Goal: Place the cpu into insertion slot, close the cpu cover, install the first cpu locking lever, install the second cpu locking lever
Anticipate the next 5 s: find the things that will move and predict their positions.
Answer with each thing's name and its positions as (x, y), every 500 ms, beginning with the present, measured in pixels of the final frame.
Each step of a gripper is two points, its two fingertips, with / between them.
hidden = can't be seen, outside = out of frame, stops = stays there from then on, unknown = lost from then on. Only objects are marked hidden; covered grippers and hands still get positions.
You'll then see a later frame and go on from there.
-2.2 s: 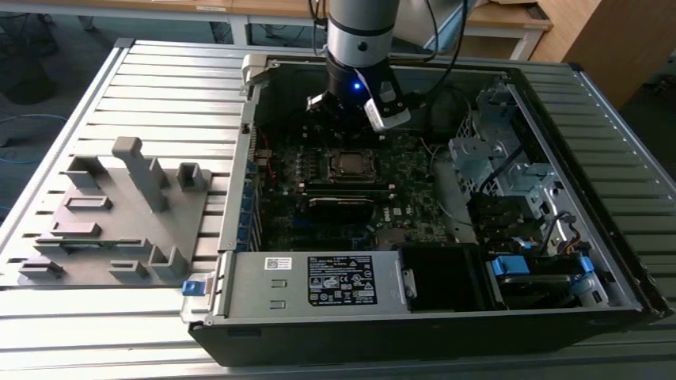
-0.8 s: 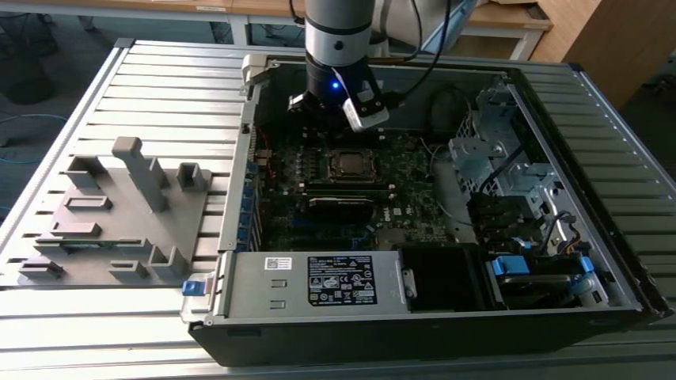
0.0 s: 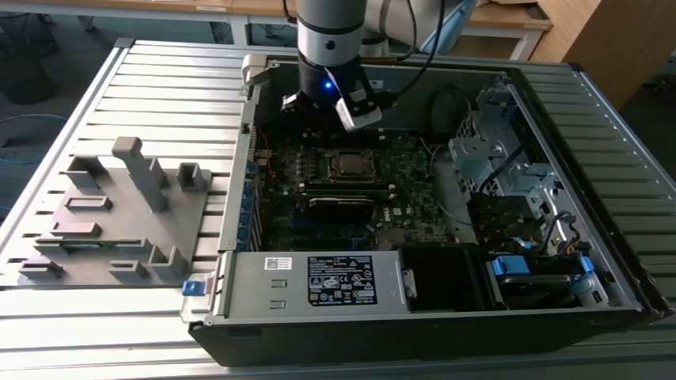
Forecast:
gripper: (327, 146)/(327, 146) (324, 146)/(324, 146) (323, 144)/(323, 144) (319, 144)/(319, 144) (314, 142)/(314, 142) (313, 140)/(313, 140) (313, 136)/(313, 136) (313, 132)/(312, 132) (312, 128)/(312, 128) stops

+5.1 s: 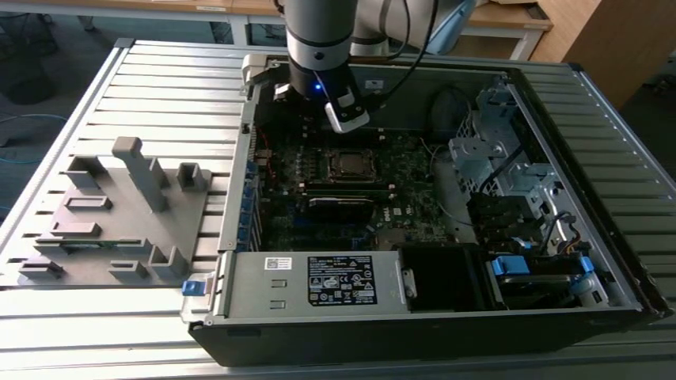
metal CPU locking lever: (326, 138) (332, 138) (338, 138) (343, 141) stops
gripper: (319, 128)/(319, 128) (325, 128)/(325, 128) (330, 128)/(330, 128) (333, 128)/(333, 128) stops

